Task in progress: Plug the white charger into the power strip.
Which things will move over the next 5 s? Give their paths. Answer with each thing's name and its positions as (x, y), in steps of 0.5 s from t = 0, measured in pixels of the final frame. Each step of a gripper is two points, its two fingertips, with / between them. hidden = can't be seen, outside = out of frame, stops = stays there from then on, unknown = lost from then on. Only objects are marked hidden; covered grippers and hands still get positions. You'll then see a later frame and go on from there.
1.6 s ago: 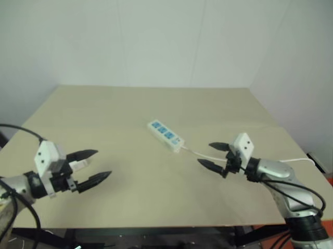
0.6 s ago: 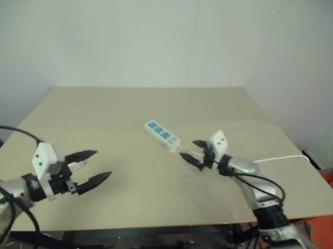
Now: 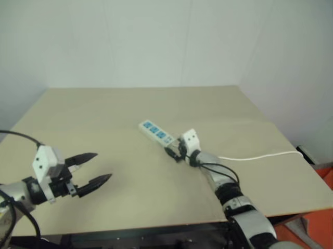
white power strip with blue sockets: (157, 134) (157, 143) (156, 152) (156, 165) (155, 172) (155, 172) (153, 172) (145, 179) (138, 184) stops
white charger: (71, 168) (70, 168) (68, 169) (67, 169) (68, 169) (67, 169) (66, 170) (59, 173) (54, 175) (56, 174) (58, 173)
left gripper: (98, 154)/(112, 174) (98, 154)/(112, 174) (97, 154)/(112, 175) (98, 154)/(112, 174) (98, 154)/(113, 175) (97, 154)/(112, 175) (95, 153)/(109, 175) (87, 148)/(98, 170) (68, 144)/(76, 166) (58, 152)/(64, 172) (51, 160)/(56, 178)
right gripper: (176, 139)/(164, 148) (177, 146)/(167, 158) (178, 153)/(170, 167) (177, 162)/(171, 180) (172, 165)/(166, 186) (172, 165)/(165, 185) (171, 166)/(164, 184) (162, 169)/(158, 188) (155, 171)/(153, 191) stops

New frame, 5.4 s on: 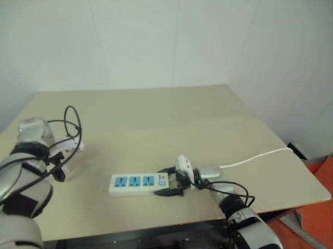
white charger: (59, 172) (61, 172) (63, 171) (66, 167) (89, 146) (112, 126) (134, 123) (145, 151) (148, 171) (147, 177) (148, 179)
left gripper: (58, 163)/(63, 182) (61, 164)/(68, 182) (61, 166)/(71, 180) (66, 162)/(77, 173) (89, 140)/(98, 149) (113, 118)/(120, 125) (135, 113)/(140, 120) (148, 141)/(151, 150) (152, 161)/(154, 171) (152, 169)/(154, 178) (152, 171)/(154, 180)

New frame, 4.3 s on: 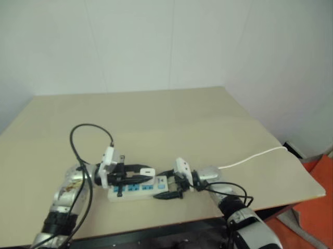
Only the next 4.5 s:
white charger: (147, 176) (148, 178) (148, 180) (148, 183) (147, 184) (145, 186) (145, 186) (146, 186) (149, 186) (153, 185)
left gripper: (152, 168)/(153, 177) (152, 170)/(154, 179) (153, 172)/(154, 181) (152, 175)/(154, 184) (150, 177)/(152, 186) (148, 178)/(150, 187) (143, 177)/(145, 195) (137, 167)/(139, 189) (126, 160)/(130, 180) (111, 163)/(116, 185)
right gripper: (156, 175)/(153, 196) (156, 176)/(153, 197) (156, 176)/(153, 197) (156, 176)/(153, 198) (155, 176)/(153, 198) (154, 177)/(152, 198) (154, 177)/(152, 199) (155, 177)/(153, 200) (166, 174)/(166, 197) (190, 166)/(190, 188)

